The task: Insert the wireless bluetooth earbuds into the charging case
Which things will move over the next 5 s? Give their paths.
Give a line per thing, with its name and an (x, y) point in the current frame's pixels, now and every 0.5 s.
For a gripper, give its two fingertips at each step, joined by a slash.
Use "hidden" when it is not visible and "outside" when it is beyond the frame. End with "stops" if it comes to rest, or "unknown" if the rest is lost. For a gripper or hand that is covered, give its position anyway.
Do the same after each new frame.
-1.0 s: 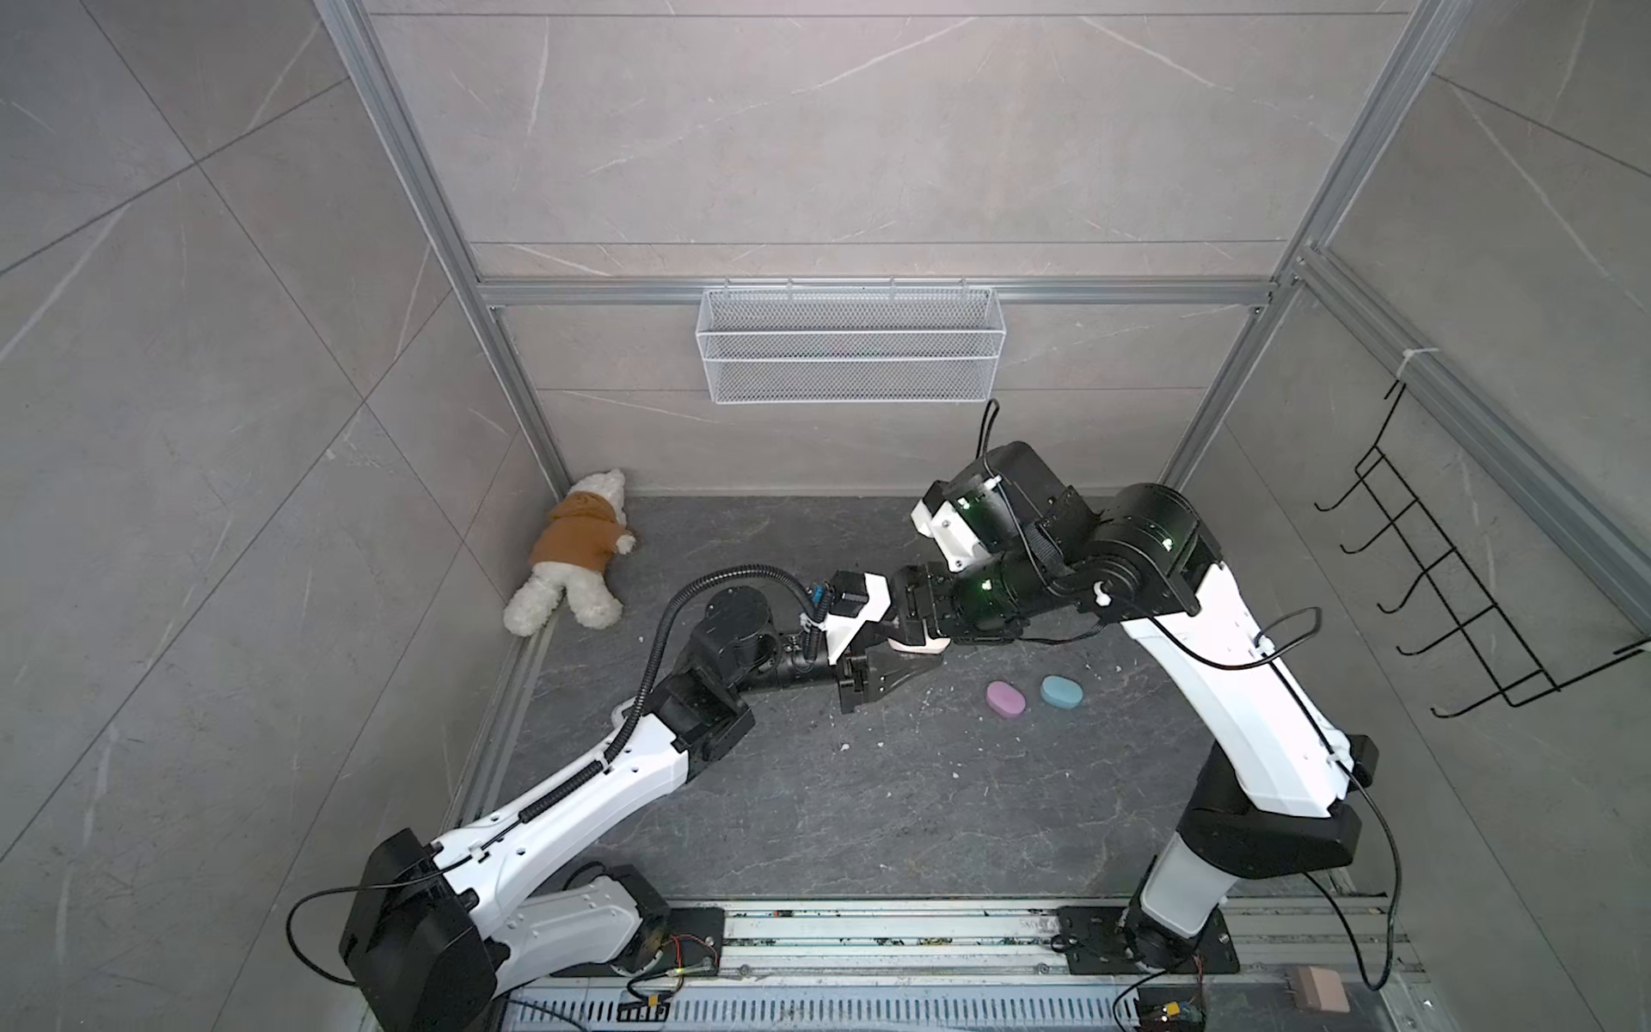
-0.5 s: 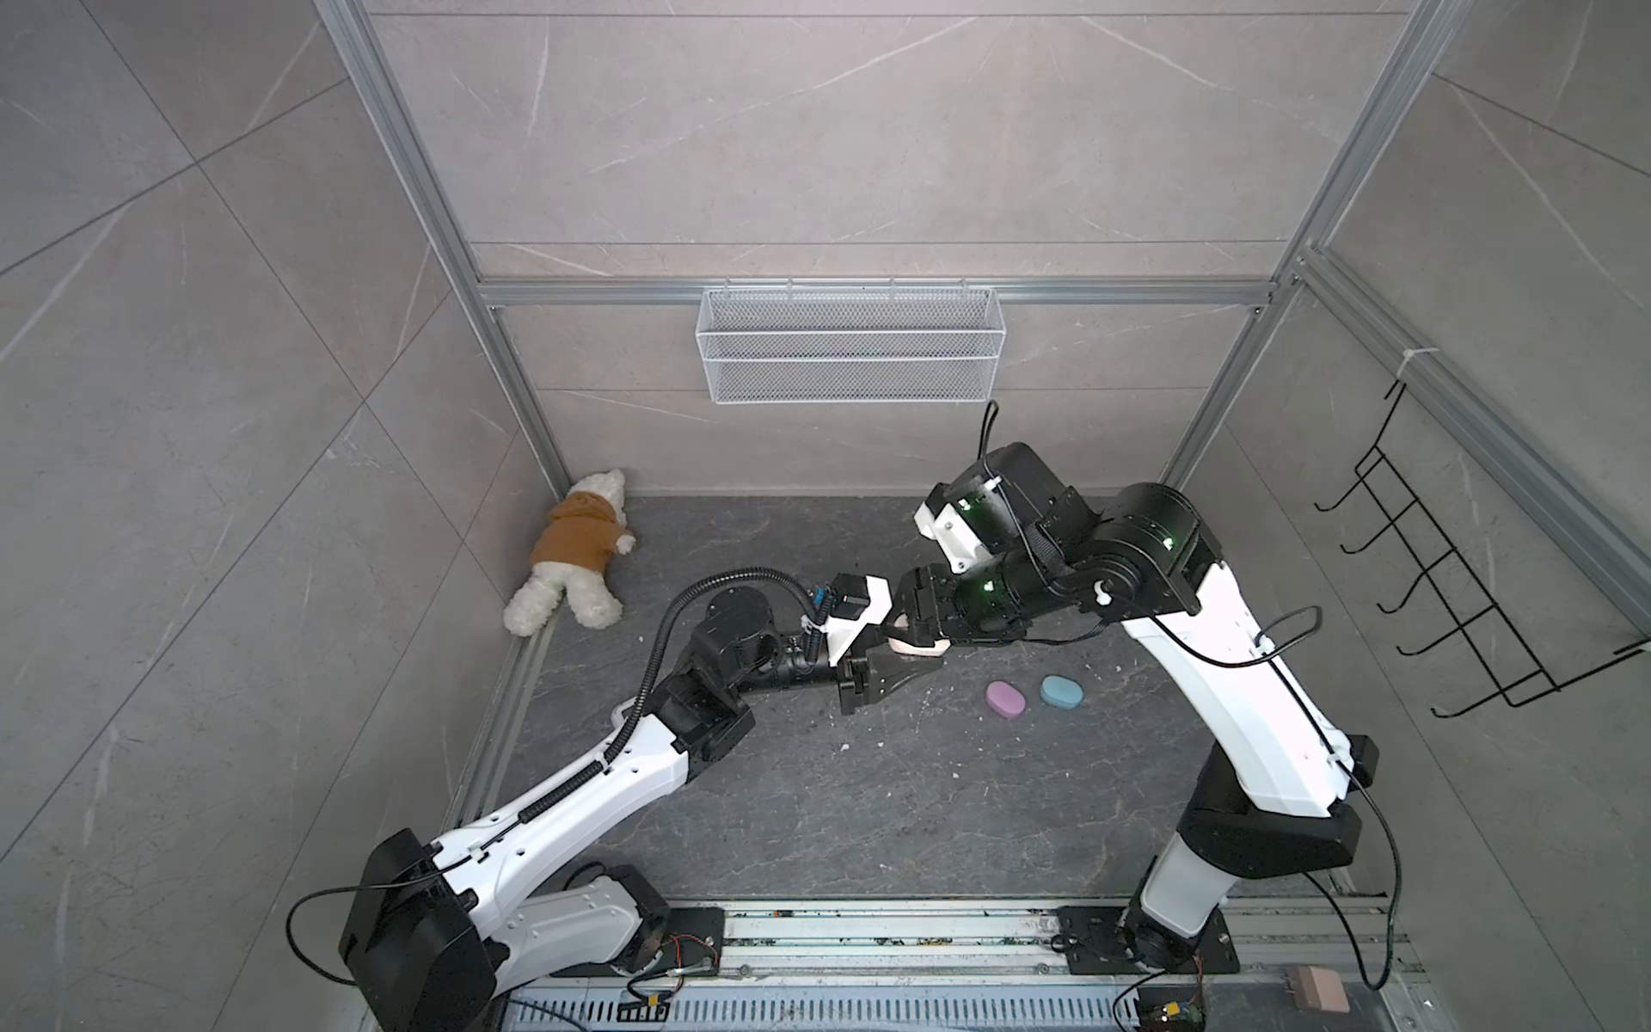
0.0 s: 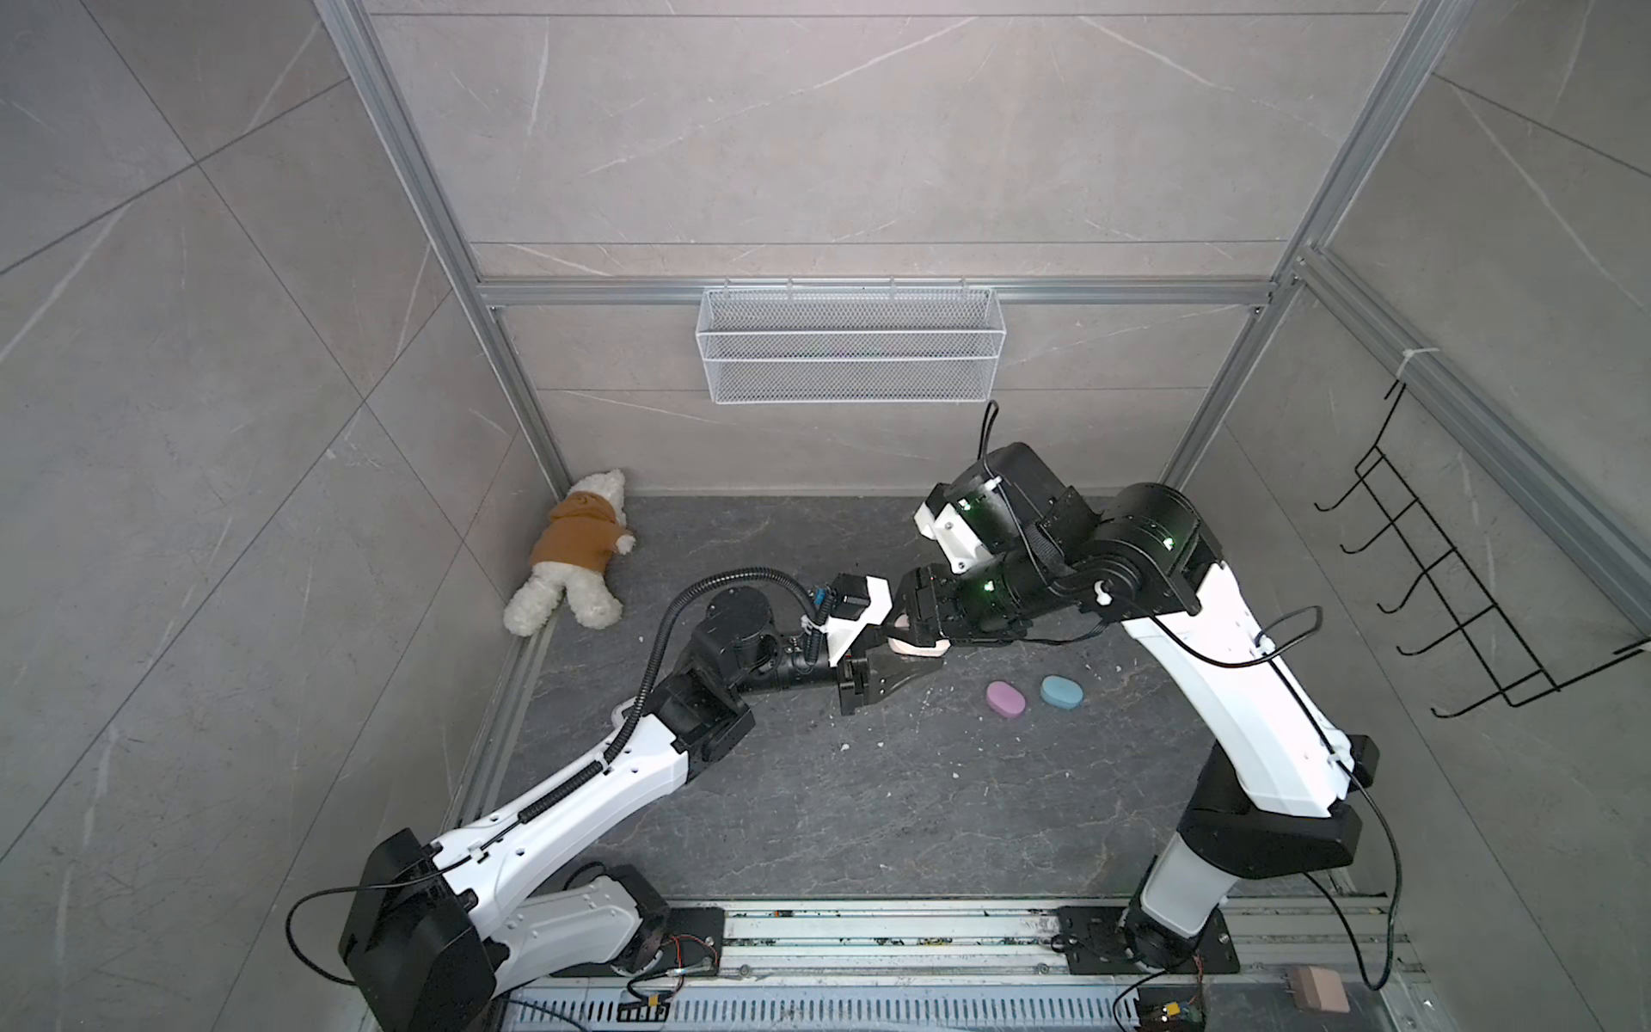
peach earbud charging case: (918, 642) (918, 644) (927, 662) (945, 699) (962, 736) (962, 748) hidden (962, 748) stops
robot's left gripper: (933, 627)/(941, 659) (933, 627)/(941, 660) (927, 620)/(943, 675) (874, 631)/(901, 691) (815, 628)/(855, 669) (785, 621)/(828, 644) (786, 619)/(828, 641) (757, 614)/(805, 629) (670, 608)/(727, 611) (622, 647)/(677, 640) (629, 652)/(680, 646)
robot's right gripper: (885, 629)/(931, 630) (886, 629)/(932, 629) (890, 630)/(936, 631) (920, 661)/(964, 663) (937, 725)/(978, 723) (940, 745)/(978, 742) (936, 748)/(986, 744) (935, 716)/(1001, 711) (1018, 638)/(1089, 636) (1043, 636)/(1110, 637) (1050, 629)/(1116, 635)

